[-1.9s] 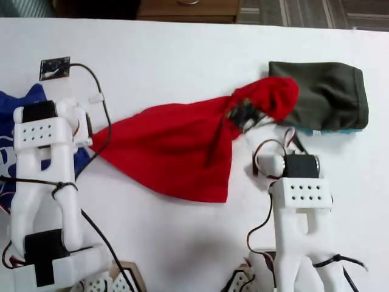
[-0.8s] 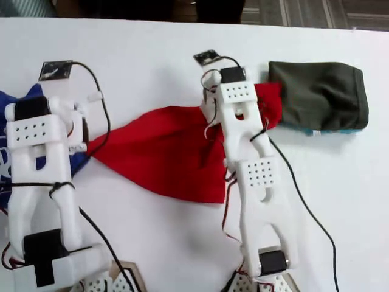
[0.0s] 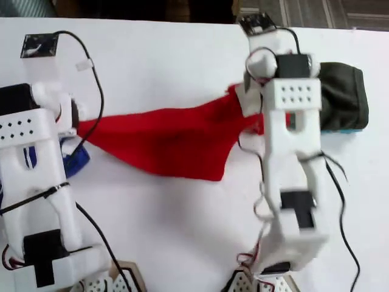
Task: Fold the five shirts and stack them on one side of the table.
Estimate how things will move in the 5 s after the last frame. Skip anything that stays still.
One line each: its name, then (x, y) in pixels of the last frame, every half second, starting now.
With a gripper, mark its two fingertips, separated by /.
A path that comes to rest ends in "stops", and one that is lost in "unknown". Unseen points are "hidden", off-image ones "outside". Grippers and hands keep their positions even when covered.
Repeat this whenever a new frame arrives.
red shirt: (191, 134) (187, 170) (190, 187) (190, 187) (190, 187) (190, 185) (188, 176) (192, 178) (199, 191) (207, 203) (207, 203)
left gripper: (72, 130)/(77, 128) (77, 160)/(81, 158) (79, 169)/(83, 167) (79, 169)/(83, 167) (79, 169)/(83, 167) (79, 167)/(83, 166) (76, 154)/(81, 151) (79, 152)/(85, 150) (86, 165)/(94, 163) (92, 178)/(104, 175) (100, 174)/(117, 173)
right gripper: (257, 113)/(262, 111) (269, 190)/(274, 187) (272, 205)/(288, 193) (228, 167)/(246, 158) (185, 129)/(204, 123) (180, 136)/(189, 133) (185, 125)/(191, 122) (208, 133)/(215, 129) (237, 164)/(247, 156) (266, 194)/(278, 183) (267, 182)/(284, 174)

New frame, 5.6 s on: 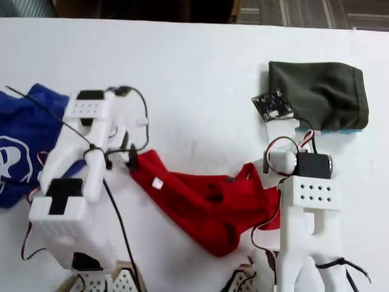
red shirt: (207, 203) (207, 203) (207, 203) (207, 203) (207, 203) (207, 203) (206, 202) (205, 200) (202, 198) (200, 199) (199, 197)
left gripper: (109, 168)/(132, 170) (115, 164)/(139, 165) (122, 160)/(146, 160) (124, 157)/(149, 157) (125, 155)/(150, 154) (124, 157)/(149, 156) (124, 153)/(142, 152) (123, 145)/(131, 144) (108, 145)/(112, 144) (98, 153)/(103, 152) (95, 154)/(100, 153)
right gripper: (268, 168)/(291, 164) (268, 169)/(290, 164) (268, 170)/(290, 165) (267, 170)/(289, 165) (267, 170)/(289, 165) (267, 170)/(289, 165) (267, 170)/(290, 165) (266, 169)/(291, 165) (264, 170)/(288, 166) (249, 180)/(265, 176) (245, 179)/(253, 177)

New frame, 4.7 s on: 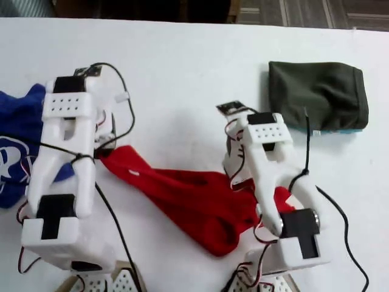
red shirt: (199, 199) (199, 196) (201, 134) (199, 144) (199, 152) (204, 157) stops
left gripper: (95, 156)/(100, 155) (95, 153)/(100, 151) (91, 105)/(96, 104) (97, 137)/(101, 136) (101, 165)/(106, 164) (103, 173)/(108, 172) (104, 177)/(109, 176) stops
right gripper: (241, 186)/(254, 181) (247, 175)/(252, 173) (265, 97)/(270, 96) (263, 131)/(268, 130) (264, 162)/(270, 160) (276, 174)/(289, 171) (266, 187)/(286, 181) (257, 208)/(275, 197) (259, 213)/(275, 202) (256, 212)/(271, 201) (255, 214)/(269, 204)

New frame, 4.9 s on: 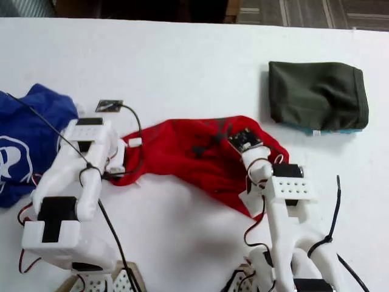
red shirt: (207, 159) (207, 159) (207, 160) (207, 158) (206, 153) (206, 147) (211, 139) (219, 130) (212, 128) (202, 132) (212, 148)
left gripper: (104, 177)/(109, 176) (104, 177)/(109, 176) (104, 177)/(109, 176) (103, 172)/(108, 171) (101, 160)/(106, 158) (99, 147)/(104, 146) (90, 127)/(96, 126) (76, 102)/(83, 102) (47, 100)/(56, 98) (32, 104)/(41, 102) (28, 117)/(37, 115)
right gripper: (255, 214)/(270, 203) (254, 216)/(266, 207) (253, 217)/(261, 212) (257, 207)/(262, 203) (269, 179)/(274, 176) (281, 152)/(286, 148) (298, 118)/(304, 116) (318, 81)/(325, 79) (337, 75)/(345, 73) (344, 71)/(353, 69) (378, 97)/(382, 97)

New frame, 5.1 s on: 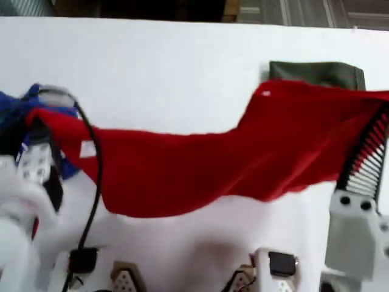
red shirt: (216, 152) (218, 189) (218, 179) (214, 181) (213, 192) (203, 178) (191, 158) (179, 137) (179, 148) (181, 157) (184, 164)
left gripper: (28, 120)/(37, 118) (19, 136)/(29, 137) (9, 140)/(19, 140) (5, 142)/(14, 140) (3, 155)/(13, 153) (22, 134)/(31, 133) (46, 104)/(53, 103) (70, 74)/(75, 73) (81, 98)/(86, 97) (83, 122)/(88, 121) (80, 146)/(85, 145)
right gripper: (387, 103)/(388, 105) (388, 165)/(388, 173) (387, 153)/(388, 156) (387, 153)/(388, 156) (387, 164)/(388, 167) (349, 133)/(352, 135) (302, 92)/(306, 91) (255, 50)/(261, 47) (250, 77)/(255, 75) (253, 103)/(258, 101) (261, 128)/(266, 125)

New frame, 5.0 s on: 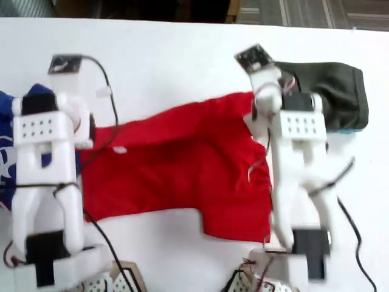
red shirt: (184, 164) (185, 171) (185, 173) (185, 175) (185, 175) (185, 175) (185, 174) (185, 172) (185, 171) (188, 167) (190, 162)
left gripper: (80, 146)/(85, 145) (84, 190)/(89, 190) (85, 202)/(90, 202) (86, 208)/(91, 208) (86, 209)/(95, 210) (81, 200)/(102, 202) (72, 168)/(89, 169) (84, 156)/(95, 156) (95, 144)/(102, 143) (103, 139)/(108, 138) (110, 136)/(115, 135)
right gripper: (261, 128)/(266, 125) (266, 185)/(271, 182) (267, 203)/(272, 200) (267, 212)/(272, 209) (264, 222)/(274, 215) (264, 218)/(278, 208) (264, 189)/(279, 180) (253, 163)/(264, 157) (243, 136)/(249, 134) (245, 127)/(251, 125) (251, 123)/(256, 120)

